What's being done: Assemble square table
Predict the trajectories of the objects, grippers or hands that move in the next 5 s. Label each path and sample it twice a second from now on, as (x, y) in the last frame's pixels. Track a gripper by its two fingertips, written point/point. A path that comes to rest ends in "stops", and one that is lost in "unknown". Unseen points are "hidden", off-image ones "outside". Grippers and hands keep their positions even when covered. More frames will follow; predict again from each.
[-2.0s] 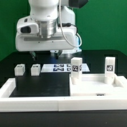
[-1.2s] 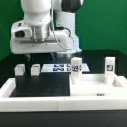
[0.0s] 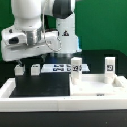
gripper: (23, 66)/(40, 62) (24, 65)/(41, 61) (24, 66)/(41, 66) (25, 66)/(42, 67) (25, 64)/(42, 65) (25, 65)/(42, 65) (26, 65)/(42, 66) (26, 68)/(42, 68) (27, 68)/(43, 69) (30, 68)/(42, 69) (32, 68)/(39, 69)

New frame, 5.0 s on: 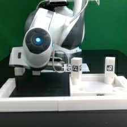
white table leg: (37, 69) (37, 65) (36, 57) (36, 54) (37, 46) (43, 49) (51, 50) (61, 49) (71, 49) (80, 52) (82, 53)
gripper: (32, 68)/(39, 69) (33, 62)/(40, 63) (30, 56)/(38, 57) (31, 58)/(38, 58) (33, 46)/(41, 47) (37, 51)/(46, 51) (48, 48)/(57, 49) (49, 50)/(59, 51) (60, 50)/(70, 50) (75, 53)/(86, 54) (77, 55)/(88, 55)

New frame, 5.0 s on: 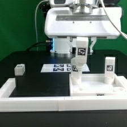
white table leg: (82, 53) (104, 59) (109, 60) (116, 64) (118, 67) (119, 70) (119, 73) (120, 74) stops
white table leg: (77, 70) (77, 70) (77, 70) (77, 70) (77, 70) (77, 70) (77, 70) (77, 70) (76, 70) (75, 70) (74, 70)
white table leg: (110, 69) (110, 69) (110, 69) (110, 69) (110, 69) (110, 69) (110, 69) (110, 69) (109, 69) (107, 69) (107, 69)
gripper: (77, 55)/(88, 55) (99, 61)/(111, 61) (103, 61)/(114, 61) (109, 65)/(120, 65) (112, 67)/(123, 66) (114, 70)/(125, 70) (113, 74)/(123, 73) (114, 74)/(125, 74) (115, 74)/(126, 74) (116, 75)/(126, 74) (115, 75)/(126, 75)

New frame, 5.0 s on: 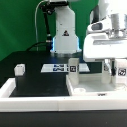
gripper: (115, 75)/(126, 75) (115, 75)/(126, 75) (115, 75)/(126, 75) (116, 75)/(126, 75) (115, 75)/outside (110, 75)/outside (110, 67)/outside (109, 64)/outside (105, 67)/outside (107, 67)/outside (111, 67)/outside

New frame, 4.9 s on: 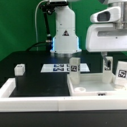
gripper: (111, 67)/outside (117, 67)/outside (116, 67)/(126, 67) (117, 67)/outside (118, 67)/(126, 68) (112, 67)/outside (110, 68)/outside (110, 69)/outside (110, 70)/outside (116, 70)/(126, 69) (116, 69)/(126, 70)

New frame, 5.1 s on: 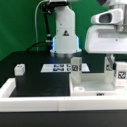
gripper: (115, 70)/(126, 70) (115, 70)/(126, 71) (116, 70)/(125, 71) (110, 70)/outside (107, 71)/outside (106, 71)/outside (108, 70)/outside (114, 70)/(124, 70) (114, 70)/(125, 70) (116, 70)/(126, 71) (117, 70)/(125, 72)

